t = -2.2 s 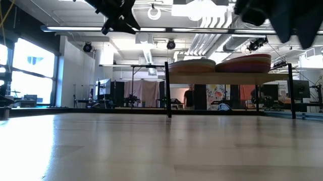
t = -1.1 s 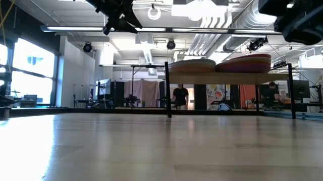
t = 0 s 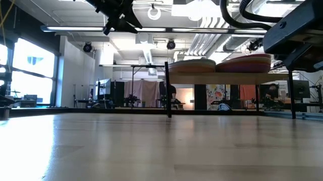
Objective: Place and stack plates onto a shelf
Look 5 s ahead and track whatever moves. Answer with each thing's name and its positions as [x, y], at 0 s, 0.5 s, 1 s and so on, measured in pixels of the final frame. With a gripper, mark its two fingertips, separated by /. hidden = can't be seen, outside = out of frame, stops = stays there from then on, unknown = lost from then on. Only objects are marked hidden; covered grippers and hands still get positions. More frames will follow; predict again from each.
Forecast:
cream plate: hidden [321, 83] [286, 41] [232, 33] [194, 36] [186, 47] [191, 56] [194, 58] [196, 59] [199, 61] [198, 62]
robot's left gripper: [138, 32]/[142, 29] [138, 34]/[141, 30] [136, 36]/[140, 32] [137, 35]/[140, 32] [137, 35]/[140, 32] [135, 36]/[138, 34] [133, 37]/[137, 35] stops
robot's right gripper: outside outside outside [210, 4]/[210, 4] [189, 22]/[189, 22] [185, 33]/[185, 33] [193, 49]/[193, 49] [199, 52]/[199, 52] [200, 52]/[200, 52] [203, 53]/[204, 54] [208, 63]/[210, 64]

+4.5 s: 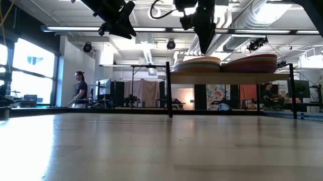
robot's left gripper: [132, 38]/[136, 36] [132, 38]/[136, 36] [132, 38]/[136, 36] [121, 20]/[124, 17] [98, 20]/[100, 16] [96, 39]/[96, 34] [95, 58]/[95, 54] [94, 62]/[94, 58] [94, 63]/[94, 60] [92, 70]/[90, 69] [92, 70]/[91, 69]
robot's right gripper: [203, 53]/[204, 54] [208, 63]/[210, 64] [206, 67]/[208, 68] [199, 45]/[201, 47] [198, 26]/[200, 30] [209, 19]/[209, 25] [225, 32]/[224, 38] [243, 48]/[240, 53] [260, 62]/[254, 66] stops

